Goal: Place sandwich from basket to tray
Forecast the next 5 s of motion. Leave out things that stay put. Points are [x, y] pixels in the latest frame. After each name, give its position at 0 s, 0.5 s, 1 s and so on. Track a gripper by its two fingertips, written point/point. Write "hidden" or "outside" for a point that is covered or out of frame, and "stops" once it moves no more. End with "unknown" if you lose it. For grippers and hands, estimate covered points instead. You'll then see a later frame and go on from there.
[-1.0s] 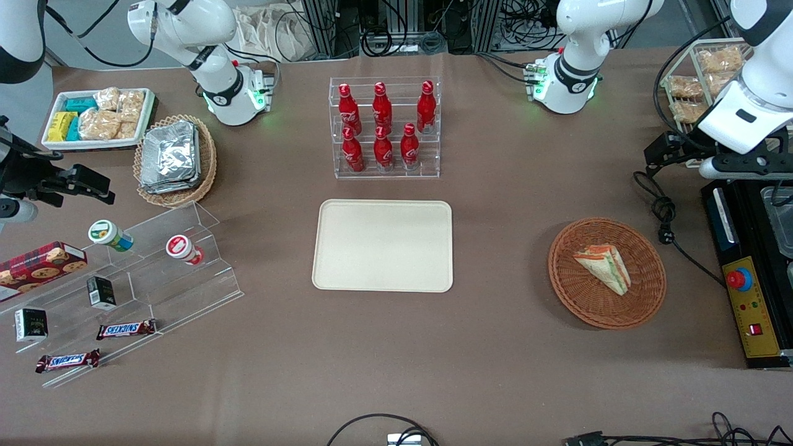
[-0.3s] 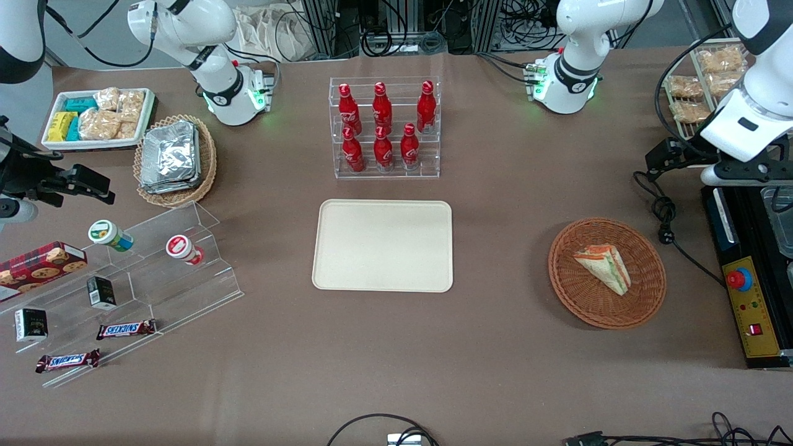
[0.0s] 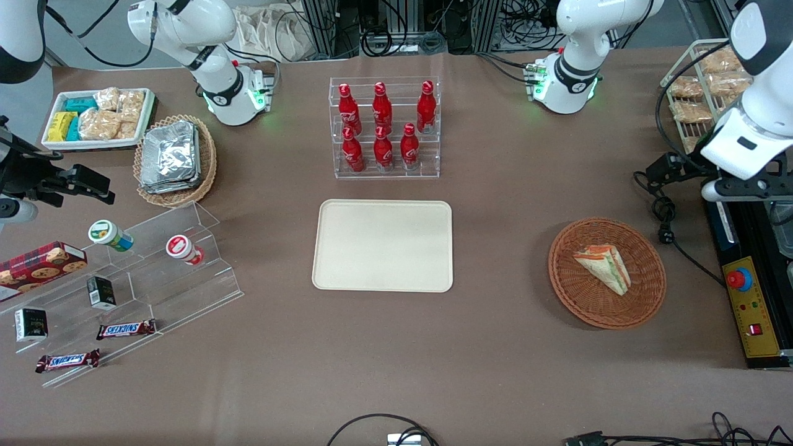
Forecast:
wrapped triangular sandwich: [603, 268] [603, 268] [603, 268] [603, 268] [603, 268] [603, 268] [603, 268] [585, 257] [560, 243] [534, 229] [491, 239]
gripper: [651, 191]/[700, 189] [648, 237]/[686, 220] [635, 258]/[666, 237] [617, 263]/[644, 242] [604, 271]/[628, 250] [596, 274]/[619, 254] [597, 268]/[606, 260] [606, 262]/[612, 257] [618, 248]/[627, 245] [541, 210]/[551, 210] [469, 215]/[478, 217]

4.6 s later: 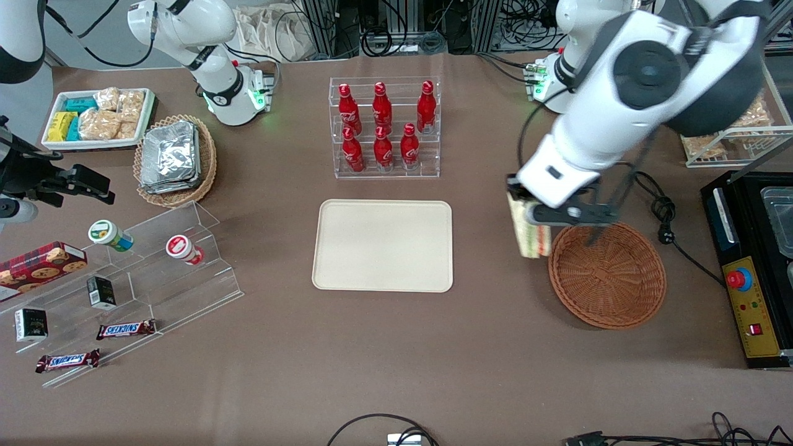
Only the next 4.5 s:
wrapped triangular sandwich: [530, 227] [484, 241] [439, 255] [431, 254] stops
gripper: [526, 205]/[536, 205] [461, 221]/[469, 222] [438, 244]/[445, 245] [429, 243]/[435, 244] [429, 244]/[435, 244] [418, 243]/[445, 245] [415, 247]/[450, 249] [420, 256]/[458, 257] [471, 263]/[514, 264] [582, 258]/[629, 256]

